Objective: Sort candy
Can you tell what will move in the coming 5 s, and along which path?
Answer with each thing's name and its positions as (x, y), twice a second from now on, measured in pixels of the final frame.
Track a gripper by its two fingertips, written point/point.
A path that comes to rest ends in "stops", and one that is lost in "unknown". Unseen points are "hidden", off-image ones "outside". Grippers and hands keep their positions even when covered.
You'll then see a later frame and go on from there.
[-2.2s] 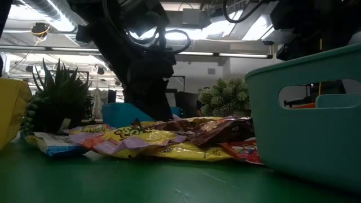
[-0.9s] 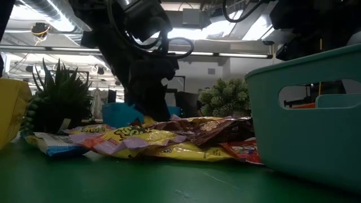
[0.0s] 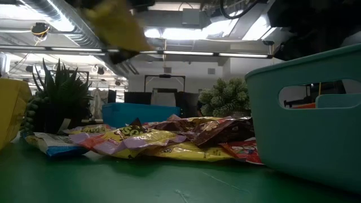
dark brown candy bag: hidden hidden hidden hidden hidden hidden hidden hidden (241, 114) (212, 95) (182, 76)
robot's left gripper: (121, 30)/(118, 20) outside outside outside outside outside outside outside (0, 92)/outside (13, 93)/outside (13, 93)/outside
robot's right gripper: (326, 59)/(307, 71) (306, 51)/(288, 64) (285, 38)/(269, 53) (250, 56)/(236, 65) (248, 118)/(233, 116) (257, 122)/(240, 122) (260, 138)/(242, 136) (256, 138)/(245, 137) (253, 121)/(245, 121) (193, 76)/(189, 75) (162, 53)/(161, 51)

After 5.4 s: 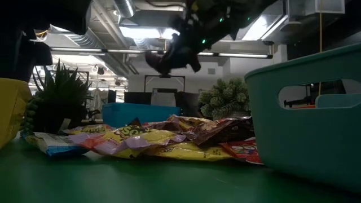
yellow and red candy bag: hidden hidden hidden hidden hidden hidden hidden (174, 108) (157, 60) (112, 14) hidden
robot's left gripper: (14, 92)/(1, 75) (16, 91)/(2, 73) (70, 71)/(66, 48) (136, 56)/(135, 41) (146, 102)/(137, 110) (147, 128)/(139, 139) (150, 130)/(147, 135) (160, 123)/(160, 123) (170, 47)/(170, 47) outside outside
robot's right gripper: (156, 66)/(155, 64) (155, 77)/(155, 70) (159, 70)/(159, 61) (196, 24)/(190, 19) (235, 20)/(222, 22) (235, 19)/(221, 21) (235, 18)/(222, 21) (236, 18)/(222, 21) stops

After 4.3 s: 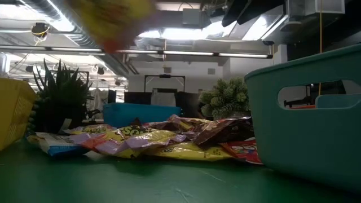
brown candy bag: (167, 127) (167, 127) (167, 127) (167, 127) (167, 127) (167, 127) (167, 127) (166, 128) (166, 127) (168, 112) (167, 80)
robot's left gripper: outside outside outside outside (134, 37)/(140, 20) (158, 87)/(169, 78) (162, 112)/(173, 106) (159, 140)/(168, 139) (160, 145)/(165, 145) (165, 125)/(169, 122) (167, 88)/(171, 82)

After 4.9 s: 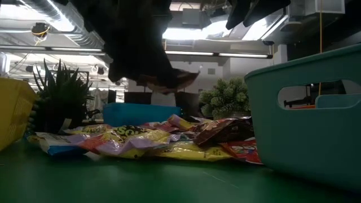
brown candy bag: (168, 81) (161, 77) (157, 89) hidden hidden hidden hidden hidden hidden hidden hidden
robot's left gripper: (169, 91)/(174, 85) (161, 84)/(165, 82) (154, 93)/(158, 93) (145, 98)/(151, 99) (147, 97)/(154, 98) (153, 75)/(158, 71) (150, 61)/(153, 55) (146, 55)/(147, 48) stops
robot's right gripper: (244, 22)/(228, 25) (250, 17)/(231, 23) (251, 17)/(232, 23) (251, 17)/(232, 23) (258, 9)/(233, 20) (238, 64)/(215, 69) (231, 116)/(211, 115) (226, 124)/(209, 125) (228, 133)/(211, 133) (226, 131)/(210, 130) (240, 130)/(223, 129)

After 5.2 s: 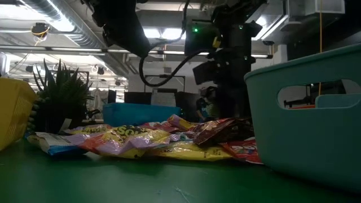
blue and white candy bag: hidden hidden hidden hidden hidden hidden (238, 73) (278, 45) (300, 29) (325, 26) hidden
robot's right gripper: (242, 132)/(225, 130) (240, 133)/(223, 131) (239, 139)/(222, 136) (234, 138)/(227, 137) (238, 131)/(230, 130) (244, 116)/(236, 116) (252, 84)/(242, 87) (314, 55)/(292, 63) outside outside/(341, 3) outside/(325, 27)

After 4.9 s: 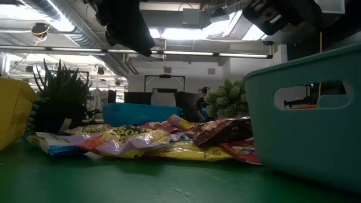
white Hershey's candy bag: hidden hidden hidden hidden hidden hidden (149, 130) (155, 126) (158, 135) (164, 138) (170, 137)
yellow and purple Sour Patch bag: (126, 141) (126, 141) (126, 141) (126, 141) (126, 141) (126, 141) (126, 141) (126, 141) (122, 141) (114, 142) (114, 142)
robot's left gripper: (151, 55)/(153, 47) (151, 87)/(155, 83) (144, 112)/(149, 109) (137, 134)/(143, 134) (136, 139)/(141, 140) (140, 139)/(143, 139) (155, 124)/(158, 122) (158, 124)/(162, 121) (159, 139)/(163, 137) (164, 139)/(167, 137) (175, 133)/(179, 132)
robot's right gripper: outside/(324, 22) outside/(337, 58) outside/(341, 61) outside/(343, 63) outside/(345, 64) outside/(338, 70) stops

